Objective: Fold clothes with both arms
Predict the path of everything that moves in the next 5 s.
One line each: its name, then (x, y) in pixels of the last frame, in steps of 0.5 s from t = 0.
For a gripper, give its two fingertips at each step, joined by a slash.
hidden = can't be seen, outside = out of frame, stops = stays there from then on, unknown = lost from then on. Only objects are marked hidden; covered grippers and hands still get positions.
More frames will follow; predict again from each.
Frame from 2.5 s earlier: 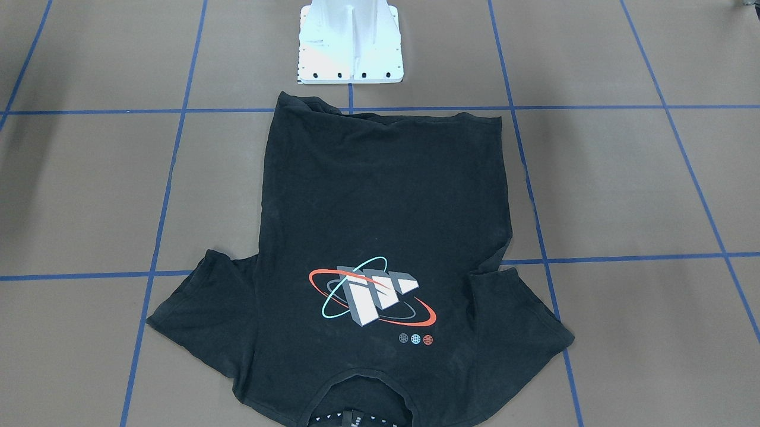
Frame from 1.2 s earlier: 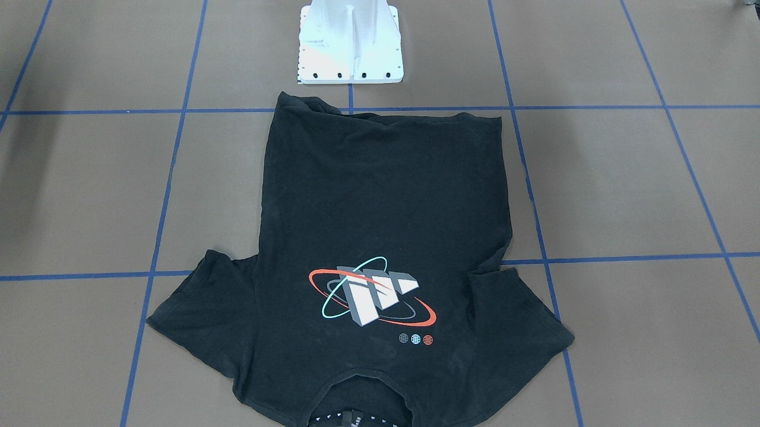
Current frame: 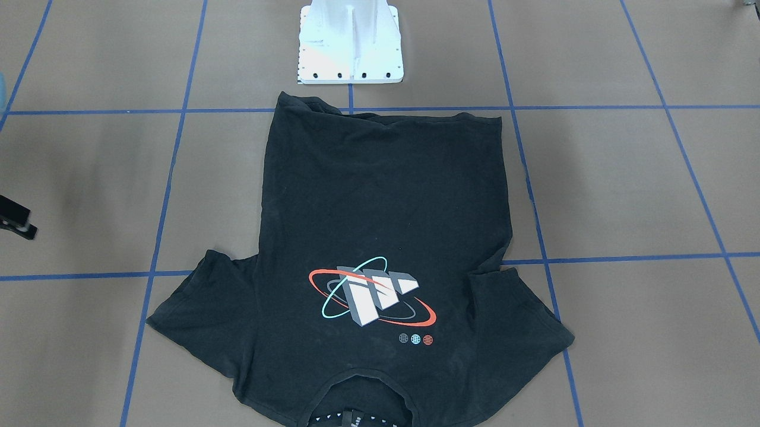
robot's right gripper: (35, 237)/outside (104, 282)/(57, 285) (156, 299)/(115, 300) (163, 309)/(128, 309) (172, 318)/(142, 318) (167, 320)/(141, 320) (168, 319)/(145, 319) (158, 320)/(155, 320) (157, 328)/(156, 328) (200, 333)/(200, 333) (247, 337)/(247, 337)

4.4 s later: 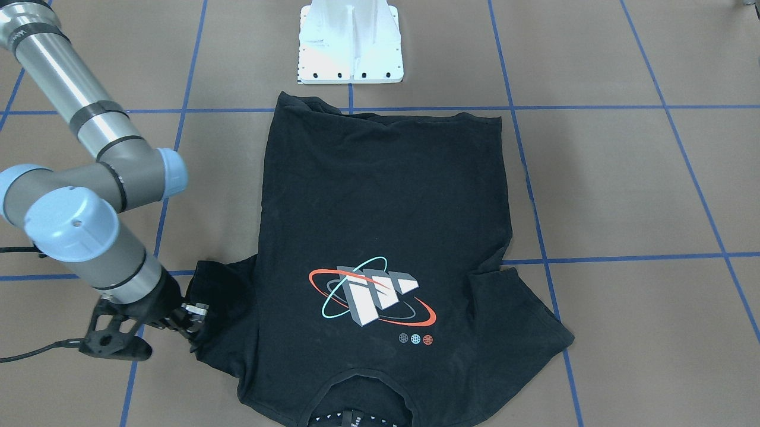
robot's left gripper: outside outside outside outside outside outside outside/(742, 214) (715, 276)/(666, 260) (657, 314)/(611, 305) (595, 321)/(556, 323) (603, 334)/(560, 332)
robot's right gripper: (193, 334)/(192, 334) (241, 336)/(240, 336) (274, 340)/(273, 339) (296, 336)/(295, 336) (303, 332)/(302, 332) (320, 335)/(292, 330) (322, 335)/(270, 327) (249, 299)/(192, 297) (129, 264)/(70, 270) (48, 243)/outside (43, 243)/outside

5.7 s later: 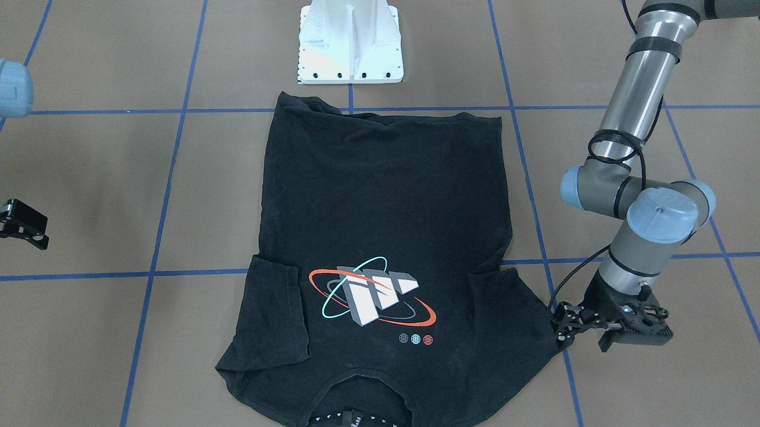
robot's left gripper: (600, 347)/(559, 345) (590, 345)/(555, 342) (586, 343)/(554, 341) (584, 343)/(557, 341) (583, 342)/(557, 340) (576, 340)/(554, 338) (565, 340)/(564, 340) (549, 339)/(548, 339) (474, 330)/(473, 330) (427, 329)/(426, 329) (423, 327)/(415, 329)

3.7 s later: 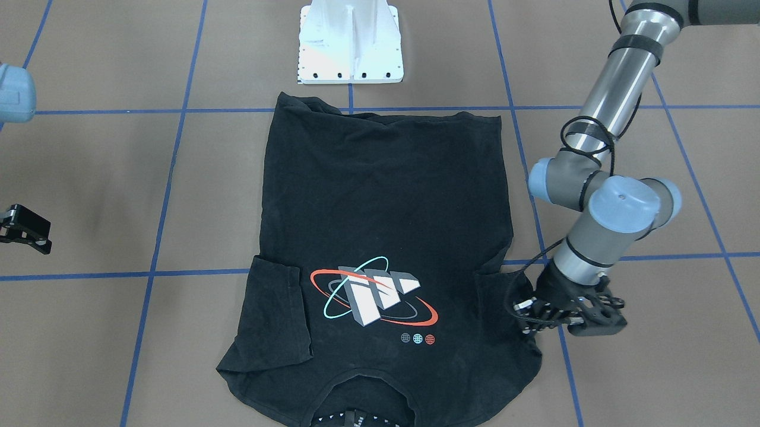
robot's left gripper: (523, 338)/(522, 338) (441, 326)/(440, 326) (424, 329)/(422, 330) (425, 321)/(403, 324) (453, 284)/(413, 281) (502, 233)/(464, 224) (539, 189)/(502, 178) (543, 170)/(509, 161) (522, 144)/(489, 135) (506, 127)/(478, 119) (503, 125)/(485, 120)
robot's right gripper: (47, 249)/outside (47, 249)/outside (47, 250)/outside (47, 249)/outside (61, 240)/(2, 245) (127, 182)/(77, 182) (205, 136)/(160, 134) (243, 96)/(202, 94) (256, 82)/(217, 80) stops

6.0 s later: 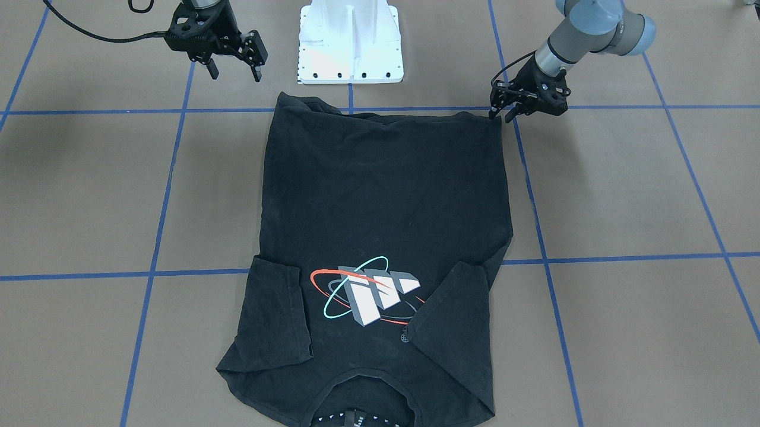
robot's right gripper: (257, 81)/(218, 79) (257, 81)/(218, 79) (257, 81)/(217, 79) (260, 83)/(221, 81) (273, 89)/(236, 85) (288, 94)/(254, 90) (288, 98)/(261, 95) (287, 102)/(268, 100) stops

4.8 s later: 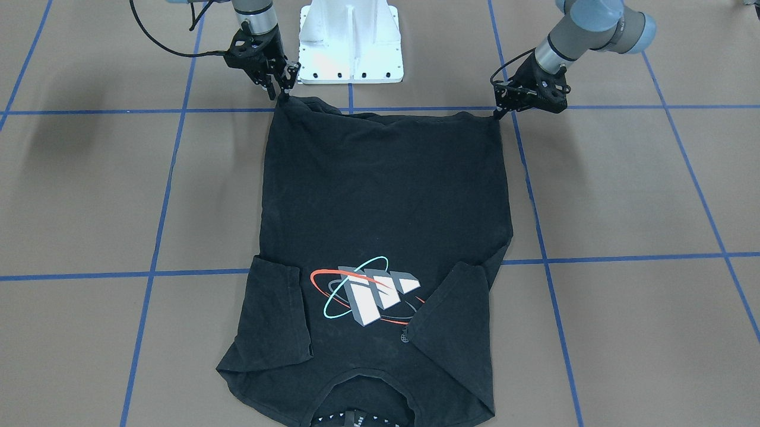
black printed T-shirt: (374, 267) (374, 267) (374, 267) (373, 251) (371, 218) (370, 188) (371, 166) (371, 186) (372, 205) (372, 215) (372, 221)
robot's left gripper: (494, 118)/(494, 118) (494, 118)/(494, 118) (494, 118)/(494, 117) (490, 108)/(489, 108) (485, 54)/(484, 54) outside (483, 14)/(482, 14) (492, 81)/(492, 81) (509, 128)/(508, 127) (503, 164)/(503, 164) (506, 207)/(506, 207)
robot's right gripper: (286, 101)/(273, 100) (290, 101)/(279, 100) (287, 102)/(283, 101) (279, 95)/(279, 95) (256, 61)/(256, 61) (248, 9)/(247, 9) (245, 29)/(244, 29) (239, 88)/(238, 88) (227, 113)/(227, 113) (219, 139)/(218, 138) (229, 182)/(229, 182)

